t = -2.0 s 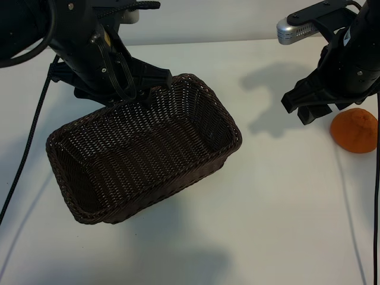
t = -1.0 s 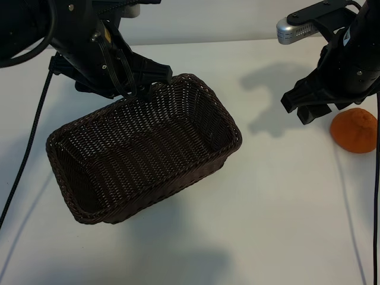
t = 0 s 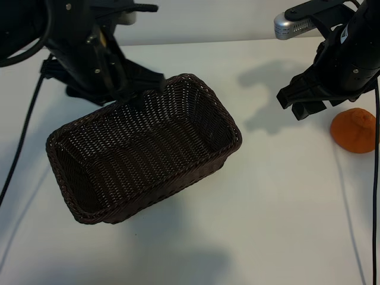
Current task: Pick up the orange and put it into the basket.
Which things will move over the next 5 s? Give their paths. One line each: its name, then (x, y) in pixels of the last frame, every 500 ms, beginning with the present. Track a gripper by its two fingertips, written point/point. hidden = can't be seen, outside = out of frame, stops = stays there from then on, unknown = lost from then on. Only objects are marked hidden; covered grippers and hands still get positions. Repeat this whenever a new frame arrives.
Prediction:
dark brown wicker basket: (144, 149) (144, 149) (144, 149) (144, 149) (144, 149) (144, 149) (144, 149) (144, 149) (147, 151) (151, 153) (154, 155)
robot's left gripper: (110, 100)/(143, 105) (34, 137)/(73, 133) (40, 189)/(75, 178) (48, 186)/(80, 172) (47, 175)/(77, 160) (55, 180)/(84, 165) (69, 189)/(98, 176) (74, 190)/(101, 178) (82, 185)/(101, 175) (84, 169)/(103, 158) (78, 149)/(96, 138)

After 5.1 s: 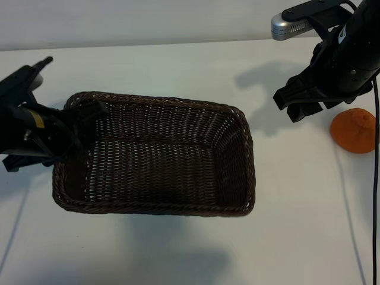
dark brown wicker basket: (155, 155) (153, 160) (167, 144) (180, 129) (194, 114) (201, 117) (208, 120) (211, 119) (210, 116) (211, 117) (214, 119)
robot's left gripper: (76, 145)/(95, 133) (76, 140)/(92, 130) (84, 134)/(99, 123) (91, 123)/(105, 111) (120, 98)/(133, 87) (143, 97)/(154, 86) (145, 110)/(156, 100) (142, 109)/(153, 99) (141, 109)/(152, 98) (140, 110)/(152, 97) (140, 113)/(159, 94)

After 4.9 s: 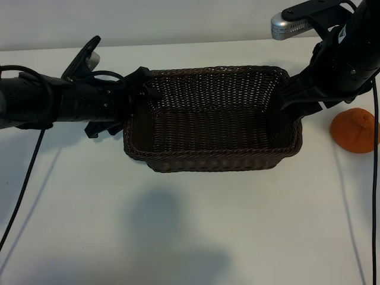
robot's left gripper: (140, 115)/(160, 95) (136, 101)/(157, 83) (136, 109)/(157, 93) (121, 118)/(145, 105) (115, 101)/(141, 90) (41, 74)/(76, 72) outside/(6, 52) outside outside outside outside

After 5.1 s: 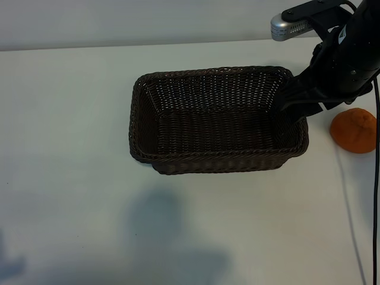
orange: (355, 131) (355, 131) (355, 131) (355, 131) (355, 131) (355, 131) (355, 131) (357, 130) (363, 119) (372, 103) (377, 84)
robot's right gripper: (294, 116)/(323, 105) (294, 116)/(323, 105) (294, 115)/(323, 104) (296, 104)/(325, 93) (333, 100)/(363, 93) (351, 106)/outside (344, 119)/(372, 116) (346, 125)/(368, 123) (363, 123)/(366, 122) outside outside

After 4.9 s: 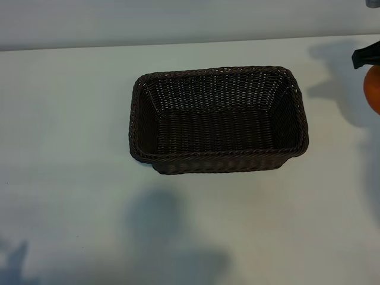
orange: (379, 88) (365, 62) (295, 77) (255, 103) (252, 119) (249, 130) (248, 132) stops
robot's right gripper: outside (370, 52)/(374, 52) (299, 62)/(303, 61) (254, 91)/(257, 90) (249, 117)/(252, 116) (246, 121)/(249, 120) (239, 125)/(256, 117) (238, 113)/(260, 103) (290, 54)/(316, 41) outside outside

